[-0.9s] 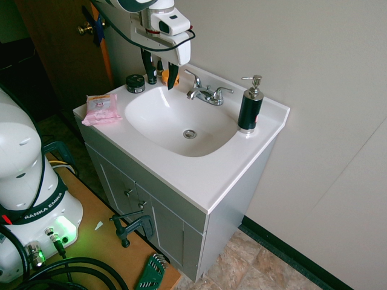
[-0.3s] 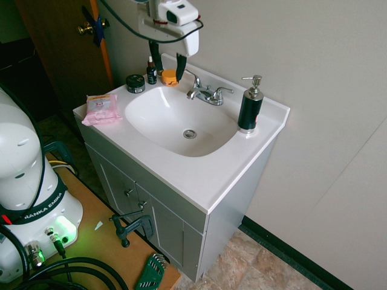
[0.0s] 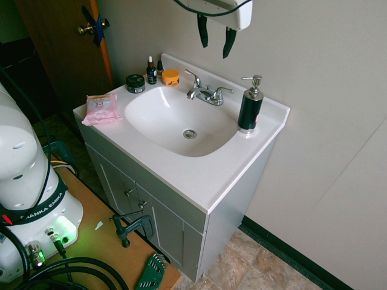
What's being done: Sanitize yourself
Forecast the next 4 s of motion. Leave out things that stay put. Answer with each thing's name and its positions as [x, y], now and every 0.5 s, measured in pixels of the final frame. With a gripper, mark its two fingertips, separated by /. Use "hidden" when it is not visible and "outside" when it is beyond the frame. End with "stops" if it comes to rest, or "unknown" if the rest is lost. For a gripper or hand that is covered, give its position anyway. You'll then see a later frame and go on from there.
gripper: [225, 56]/[206, 46] [249, 59]/[234, 49] [258, 68]/[251, 63] [260, 70]/[258, 69] [259, 76]/[259, 76] [258, 79]/[258, 79] [250, 50]/[250, 50] [209, 56]/[209, 56] [195, 73]/[186, 69]

